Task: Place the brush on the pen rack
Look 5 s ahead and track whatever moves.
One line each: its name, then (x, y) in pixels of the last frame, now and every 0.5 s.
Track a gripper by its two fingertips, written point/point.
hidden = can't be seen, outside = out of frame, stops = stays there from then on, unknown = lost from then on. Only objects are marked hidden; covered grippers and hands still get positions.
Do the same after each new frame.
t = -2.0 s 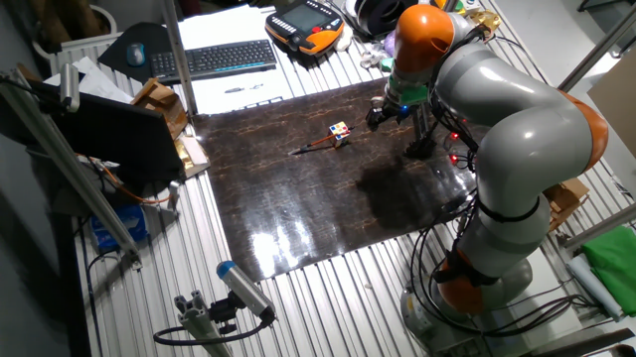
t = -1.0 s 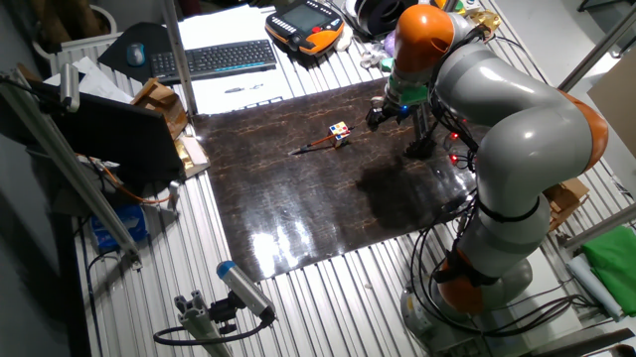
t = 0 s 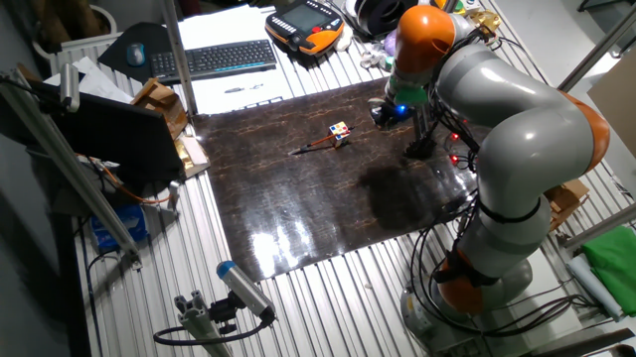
gripper: (379, 128)/(385, 128) (381, 128)/(381, 128) (369, 131)/(369, 131) (358, 134)/(359, 134) (348, 135)/(348, 136) (343, 138)/(343, 138) stops

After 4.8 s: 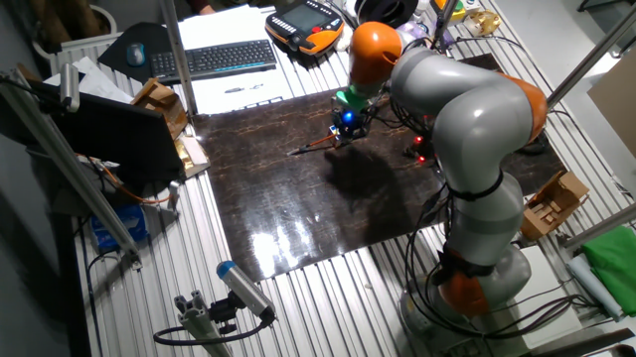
gripper: (341, 139)/(341, 139) (338, 138)/(340, 139) (327, 133)/(336, 142) (322, 130)/(330, 141) (318, 132)/(325, 143) (317, 133)/(323, 143) (314, 135)/(320, 146) (312, 138)/(318, 149) (313, 139)/(318, 149) (314, 140)/(318, 148) (318, 143)/(319, 145)

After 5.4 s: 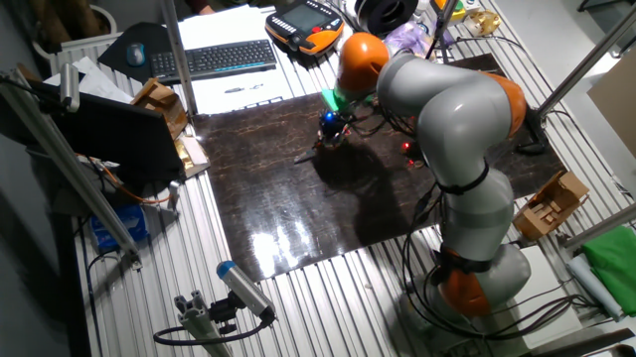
red-handled brush: (324, 145) (335, 140) (345, 136) (349, 135) (351, 134) (352, 133) (355, 131) (362, 128) (369, 125) (377, 121) (385, 116)
gripper: (323, 139)/(324, 140) (336, 132)/(337, 133) (346, 128)/(347, 130) (352, 128)/(353, 129) (352, 128)/(353, 129) (352, 128)/(353, 129) (356, 128)/(357, 129) (362, 126)/(363, 127) (369, 121)/(369, 123) (377, 118)/(378, 119) (386, 112)/(387, 113)

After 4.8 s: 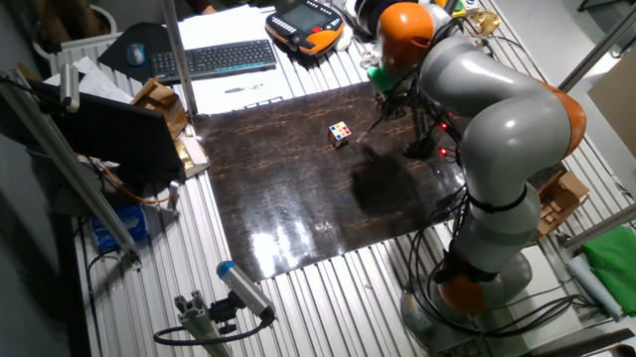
red-handled brush: (382, 118) (388, 114) (387, 114) (388, 113) (388, 112) (390, 105) (392, 99) (394, 95) (399, 91) stops
gripper: (383, 114)/(384, 116) (387, 111)/(388, 113) (386, 111)/(387, 113) (387, 111)/(388, 112) (387, 111)/(388, 112) (389, 103)/(390, 104) (392, 95)/(393, 96) (394, 92)/(395, 93) stops

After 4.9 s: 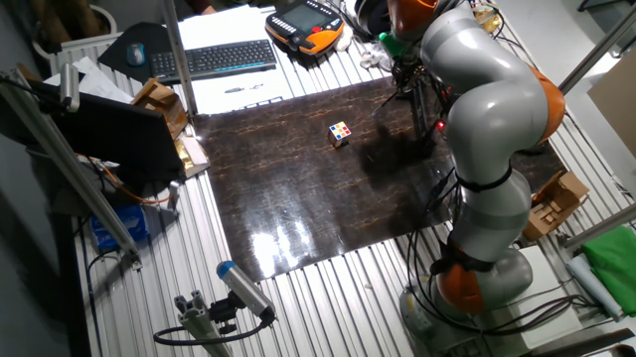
red-handled brush: (399, 91) (399, 91) (400, 92) (400, 92) (403, 92) (406, 92) (409, 91) (412, 88) (408, 91) (399, 97) (394, 101)
gripper: (397, 89)/(398, 90) (397, 89)/(398, 90) (399, 90)/(400, 91) (400, 90)/(400, 91) (399, 89)/(401, 92) (399, 88)/(402, 92) (406, 90)/(406, 90) (408, 89)/(408, 89) (397, 96)/(397, 96) (389, 105)/(389, 105) (384, 113)/(384, 113)

